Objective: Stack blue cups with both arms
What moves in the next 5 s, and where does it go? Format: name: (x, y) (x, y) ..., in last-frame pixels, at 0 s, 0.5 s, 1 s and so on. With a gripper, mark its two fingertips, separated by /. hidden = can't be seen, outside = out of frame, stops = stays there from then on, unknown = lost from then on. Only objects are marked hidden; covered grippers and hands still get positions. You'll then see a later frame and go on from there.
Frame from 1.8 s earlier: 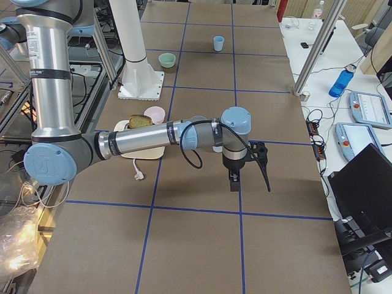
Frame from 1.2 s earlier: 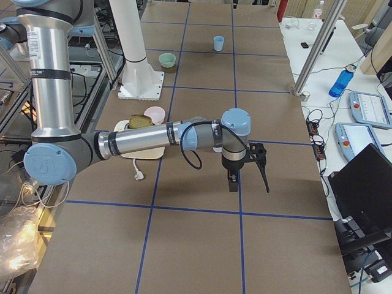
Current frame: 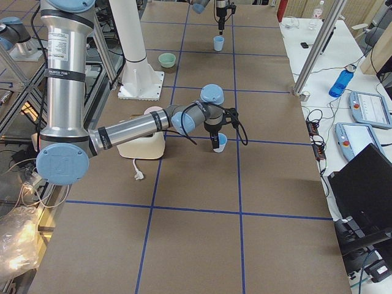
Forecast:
robot's left gripper: (222, 30)/(220, 34) (219, 33)/(217, 37) (217, 36)/(215, 40) (217, 37)/(215, 41) (217, 40)/(216, 41) (216, 41)/(215, 41) (215, 40)/(215, 41) (217, 39)/(217, 40) stops
robot's right gripper: (212, 132)/(215, 147) (211, 131)/(214, 146) (217, 127)/(221, 142) (220, 127)/(224, 140) (220, 127)/(224, 140) (222, 129)/(226, 142) (223, 134)/(227, 145) (224, 137)/(227, 146) (224, 139)/(228, 149) (222, 142)/(226, 151) (221, 143)/(224, 151)

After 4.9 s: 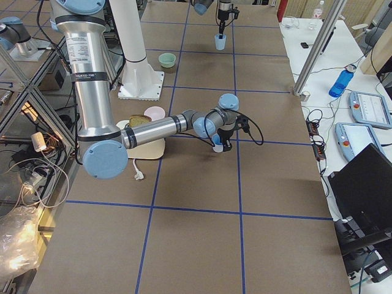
light blue cup: (219, 143) (220, 140) (222, 138) (226, 127) (230, 111) (235, 95) (236, 84) (236, 77) (235, 73) (233, 71) (230, 71)
light blue cup: (220, 42) (222, 42) (223, 43) (223, 51) (221, 66) (219, 78) (218, 81) stops
robot's left gripper: (220, 38)/(220, 38) (221, 38)/(221, 38) (222, 37)/(222, 38) (220, 47)/(220, 48) (217, 63)/(217, 64) (218, 75)/(218, 75) (217, 77)/(217, 77) (216, 79)/(216, 79) (216, 77)/(217, 81) (222, 67)/(223, 73) (229, 55)/(229, 59)
robot's right gripper: (222, 142)/(225, 151) (222, 147)/(222, 148) (223, 144)/(223, 145) (231, 125)/(232, 125) (236, 108)/(236, 108) (237, 96)/(237, 96) (238, 85)/(238, 86) (238, 78)/(238, 79) (236, 74)/(236, 75) (235, 73)/(235, 73) (233, 72)/(233, 73)

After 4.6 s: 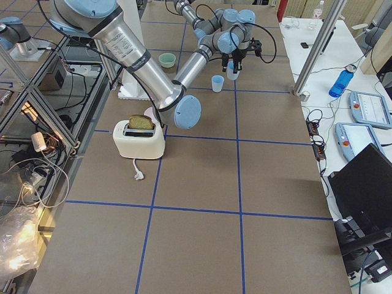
light blue cup: (233, 70) (229, 71) (225, 71) (223, 72) (221, 71) (220, 71) (220, 71) (222, 72) (220, 73) (219, 74) (218, 79)
robot's left gripper: (223, 65)/(224, 71) (230, 53)/(230, 58) (233, 48)/(233, 52) stops
robot's right gripper: (235, 73)/(235, 73) (232, 72)/(232, 72) (227, 72)/(227, 72) (222, 75)/(222, 75) (216, 76)/(217, 76) (217, 75)/(217, 75) (223, 72)/(223, 73) (223, 73)/(223, 74) (222, 74)/(222, 75) stops

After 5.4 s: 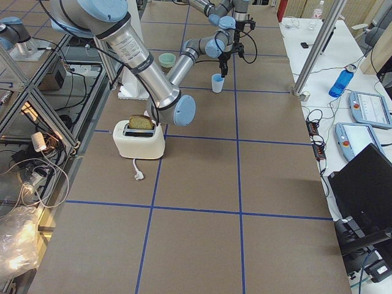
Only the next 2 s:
robot's left gripper: (234, 47)/(234, 51) (240, 37)/(239, 41) (249, 15)/(247, 19) (244, 2)/(241, 7) outside
robot's right gripper: (221, 68)/(223, 77) (236, 77)/(238, 88) (253, 110)/(256, 123) (251, 150)/(256, 166) (228, 182)/(230, 203)

